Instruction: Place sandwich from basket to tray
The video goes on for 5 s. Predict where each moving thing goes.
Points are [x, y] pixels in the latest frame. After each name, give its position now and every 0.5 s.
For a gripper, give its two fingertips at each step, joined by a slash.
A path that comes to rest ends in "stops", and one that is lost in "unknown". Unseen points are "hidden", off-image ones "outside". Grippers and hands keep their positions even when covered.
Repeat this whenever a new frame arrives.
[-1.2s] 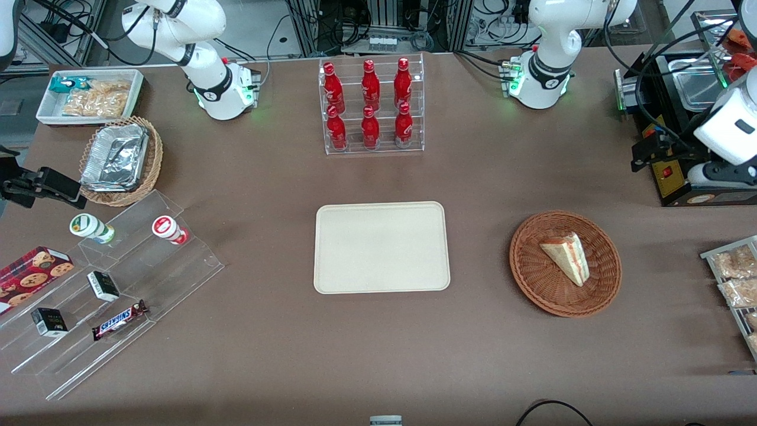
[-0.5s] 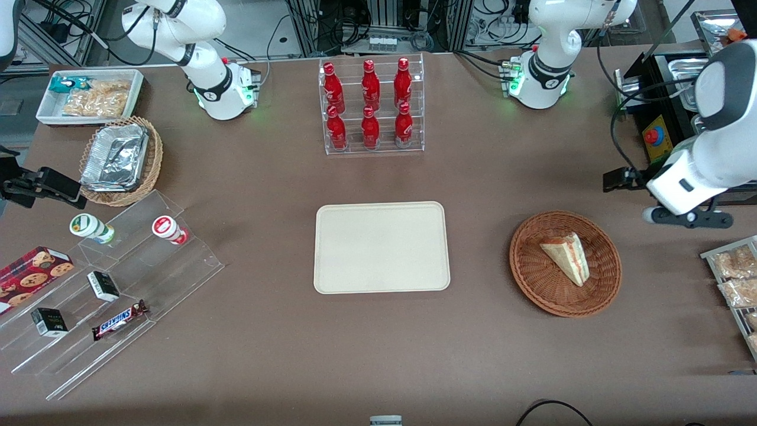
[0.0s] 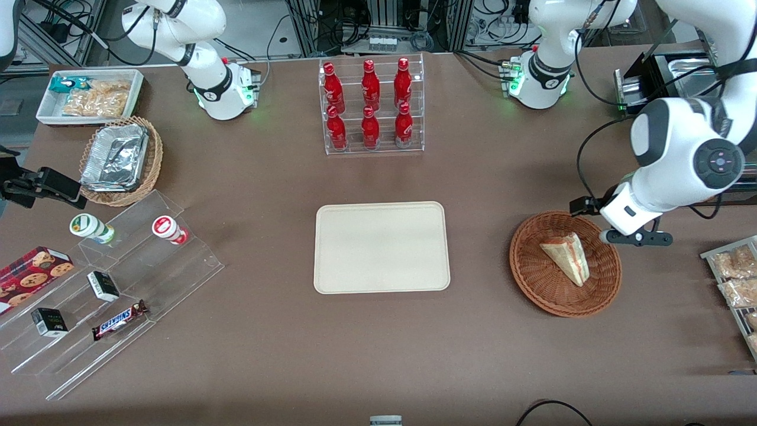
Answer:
triangular sandwich: [568, 257] [568, 257] [568, 257] [566, 256] [556, 254] [502, 254] [431, 254] [407, 253] [395, 252] stops
gripper: [575, 214]/[612, 216] [558, 237]/[588, 225] [558, 255]/[577, 233] [556, 252]/[567, 238] [559, 241]/[564, 238] [501, 234]/[506, 233] [431, 237]/[436, 236] [401, 238]/[406, 237] [390, 236]/[398, 234] [382, 238]/[412, 230] [431, 239]/[465, 226]

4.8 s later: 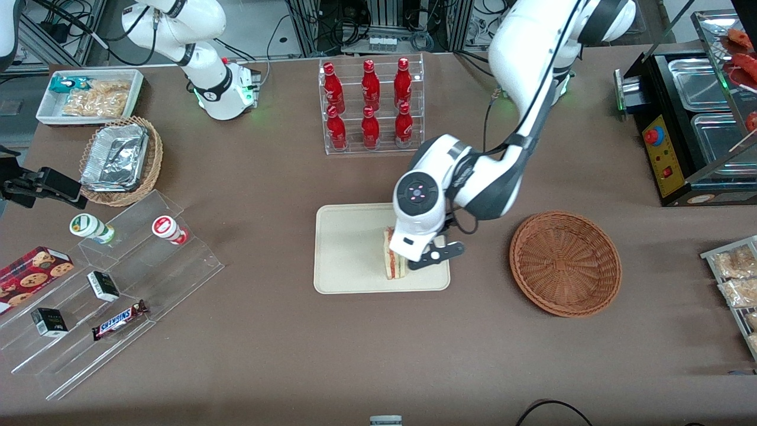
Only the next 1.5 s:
gripper: [409, 241]/[441, 229] [464, 235]/[500, 223] [521, 213]/[560, 205] [586, 180]/[630, 180]

